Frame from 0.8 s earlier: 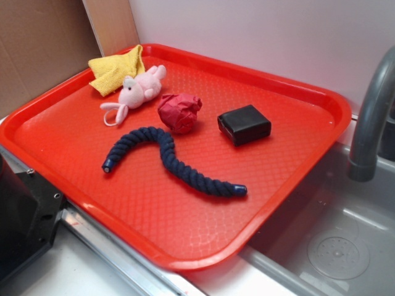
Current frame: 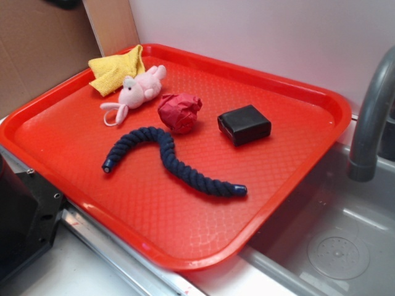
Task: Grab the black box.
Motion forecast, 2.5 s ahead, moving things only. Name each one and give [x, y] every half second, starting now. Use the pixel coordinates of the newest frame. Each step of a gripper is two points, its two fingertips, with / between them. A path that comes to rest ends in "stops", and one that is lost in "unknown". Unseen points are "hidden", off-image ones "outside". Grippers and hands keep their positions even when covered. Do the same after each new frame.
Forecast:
black box: [244, 125] [244, 125] [244, 125] [244, 125] [251, 124] [252, 124]
robot's right gripper: outside/[71, 9] [166, 38]/[191, 55] [227, 76]/[255, 100] [232, 101]/[256, 126] [248, 122]/[266, 150] [246, 122]/[265, 147]

